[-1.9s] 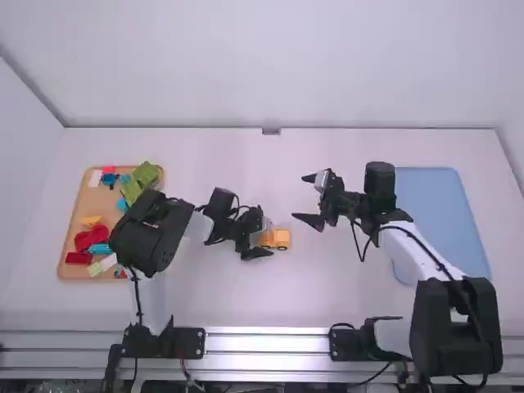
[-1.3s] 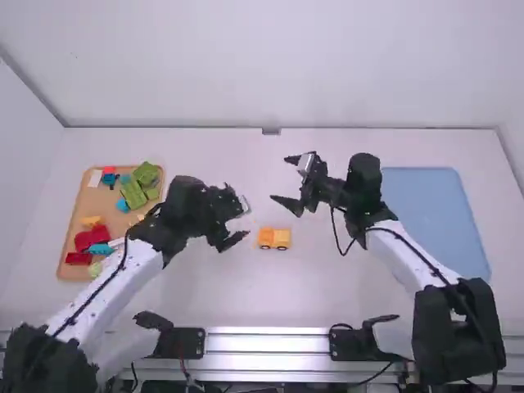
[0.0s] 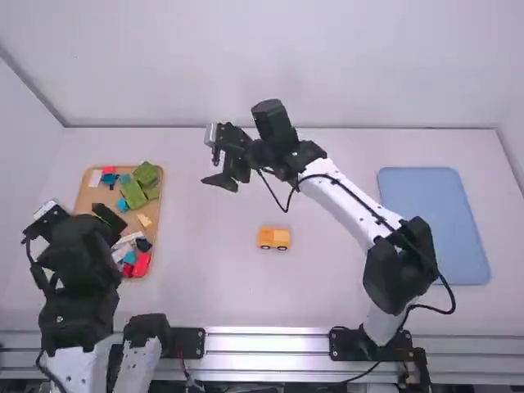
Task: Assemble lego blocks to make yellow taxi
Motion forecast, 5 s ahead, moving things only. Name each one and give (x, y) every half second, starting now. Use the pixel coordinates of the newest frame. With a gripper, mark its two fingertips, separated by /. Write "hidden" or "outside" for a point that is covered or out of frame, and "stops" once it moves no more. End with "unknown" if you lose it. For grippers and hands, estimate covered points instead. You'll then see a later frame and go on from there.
small yellow lego block: (144, 220) (144, 220) (144, 220) (144, 220) (144, 220) (144, 220) (145, 221) (145, 221) (144, 211) (166, 185) (198, 167)
robot's left gripper: (58, 239)/(96, 206) (52, 245)/(81, 212) (87, 202)/(116, 177) (129, 204)/(154, 192) (139, 215)/(153, 206) (143, 222)/(156, 215) (143, 226)/(153, 220) (143, 226)/(152, 220) (142, 223)/(148, 220) (154, 173)/(160, 171) (199, 173)/(205, 174)
robot's right gripper: (203, 180)/(207, 142) (208, 173)/(215, 136) (209, 171)/(218, 134) (216, 174)/(225, 139) (224, 172)/(233, 138) (224, 172)/(233, 138) (224, 172)/(233, 138) (224, 172)/(233, 138) (225, 172)/(234, 138) (231, 162)/(244, 131) (236, 165)/(242, 139)

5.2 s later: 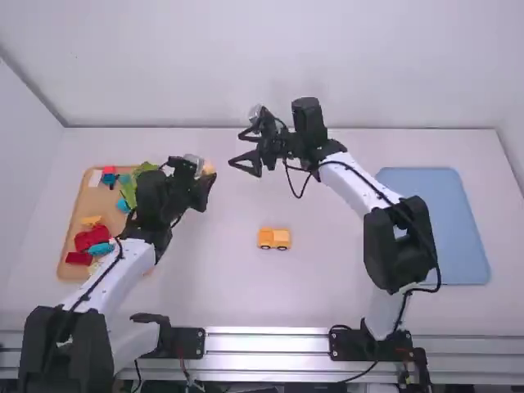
small yellow lego block: (207, 170) (232, 178) (233, 180) (243, 180) (249, 181) (252, 184) (253, 188) (252, 192) (250, 195) (250, 192) (251, 178)
robot's left gripper: (209, 172)/(215, 175) (233, 179)/(238, 183) (234, 181)/(239, 185) (241, 181)/(246, 184) (247, 181)/(252, 185) (247, 179)/(253, 183) (239, 175)/(264, 194) (248, 187)/(257, 214) (252, 193)/(255, 211) (252, 196)/(254, 203) (249, 175)/(252, 184)
robot's right gripper: (230, 162)/(239, 136) (238, 163)/(243, 146) (249, 178)/(257, 167) (242, 183)/(249, 170) (240, 183)/(247, 173) (242, 179)/(246, 175) (249, 182)/(252, 177) (252, 190)/(252, 182) (250, 195)/(249, 187) (249, 196)/(248, 187) (250, 179)/(246, 156)

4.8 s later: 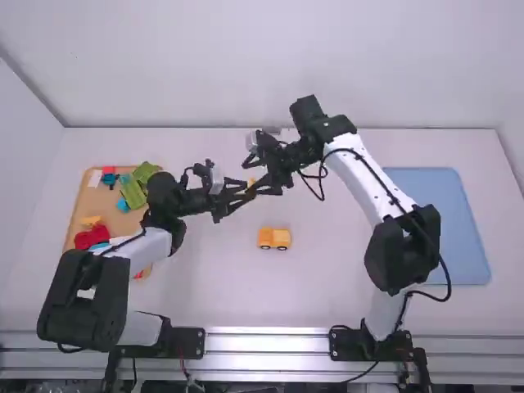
small yellow lego block: (251, 187) (250, 165) (250, 160) (250, 164) (283, 144) (314, 201) (283, 200) (249, 211) (236, 229) stops
robot's left gripper: (252, 186)/(254, 195) (250, 164)/(253, 173) (250, 162)/(253, 170) (249, 156)/(255, 176) (241, 173)/(259, 190) (224, 170)/(253, 178) (181, 168)/(218, 170) (107, 200)/(153, 193) (97, 210)/(144, 201) (102, 206)/(148, 198) (153, 178)/(192, 185)
robot's right gripper: (247, 191)/(243, 166) (251, 170)/(248, 151) (246, 168)/(244, 154) (246, 166)/(244, 156) (275, 139)/(282, 132) (306, 194)/(315, 191) (289, 196)/(298, 193) (232, 208)/(237, 200) (229, 237)/(231, 229) (231, 242)/(238, 215) (239, 167)/(259, 138)

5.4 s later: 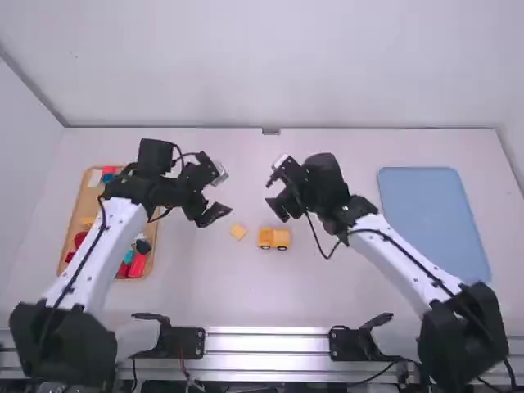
small yellow lego block: (238, 232) (238, 232) (238, 232) (238, 232) (238, 233) (238, 234) (241, 239) (243, 243) (245, 244) (247, 241) (256, 233)
robot's left gripper: (212, 181)/(229, 210) (240, 205)/(231, 236) (244, 209)/(237, 240) (240, 217)/(235, 247) (243, 224)/(241, 245) (236, 226)/(235, 243) (239, 235)/(238, 253) (240, 234)/(239, 251) (246, 241)/(245, 253) (244, 240)/(244, 249) (252, 227)/(252, 237)
robot's right gripper: (266, 199)/(289, 173) (289, 228)/(305, 198) (289, 224)/(305, 191) (278, 231)/(292, 198) (276, 230)/(291, 197) (278, 229)/(293, 196) (279, 229)/(294, 196) (279, 229)/(294, 196) (279, 229)/(294, 196) (279, 228)/(295, 196) (279, 240)/(289, 208)

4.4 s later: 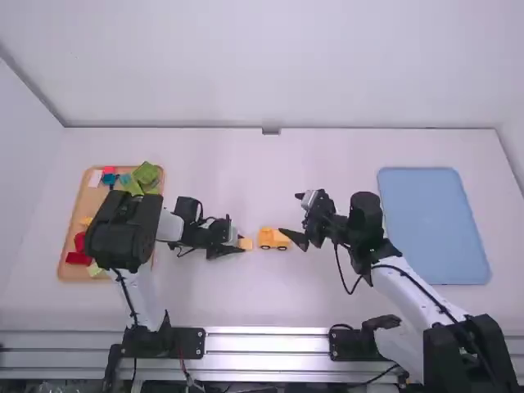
small yellow lego block: (245, 243) (254, 234) (266, 234) stops
robot's left gripper: (244, 240)/(244, 250) (247, 230)/(247, 239) (263, 230)/(263, 240) (262, 233)/(262, 242) (265, 233)/(265, 243) (266, 235)/(266, 244) (263, 238)/(263, 247) (264, 236)/(264, 246) (265, 231)/(265, 252) (266, 233)/(266, 243) (268, 229)/(268, 246)
robot's right gripper: (279, 229)/(294, 196) (281, 239)/(292, 208) (274, 253)/(276, 223) (272, 244)/(272, 227) (272, 249)/(272, 232) stops

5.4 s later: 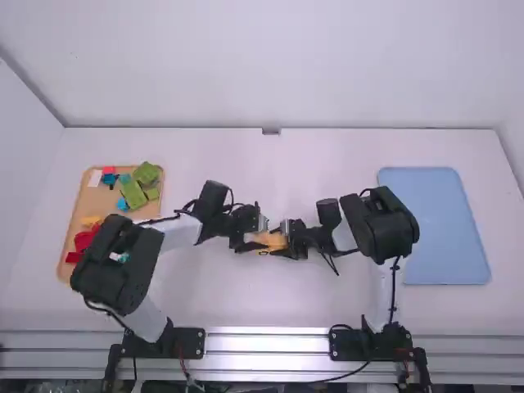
yellow lego car base with wheels: (272, 242) (271, 242) (270, 242) (269, 242) (270, 241) (270, 240) (270, 239) (271, 236) (273, 233) stops
robot's left gripper: (268, 222)/(268, 246) (266, 246)/(266, 246) (267, 256)/(267, 256) (266, 233)/(266, 233) (262, 235)/(262, 235) (263, 235)/(263, 235) (251, 206)/(256, 217) (201, 167)/(229, 183) (171, 178)/(205, 182) (88, 215)/(127, 192) (28, 236)/(59, 200)
robot's right gripper: (270, 251)/(270, 233) (269, 250)/(269, 232) (268, 250)/(268, 233) (268, 250)/(268, 233) (270, 248)/(270, 231) (271, 248)/(271, 231) (270, 243)/(271, 225) (278, 240)/(285, 212) (272, 205)/(282, 171) (224, 195)/(229, 160) (201, 196)/(205, 159)

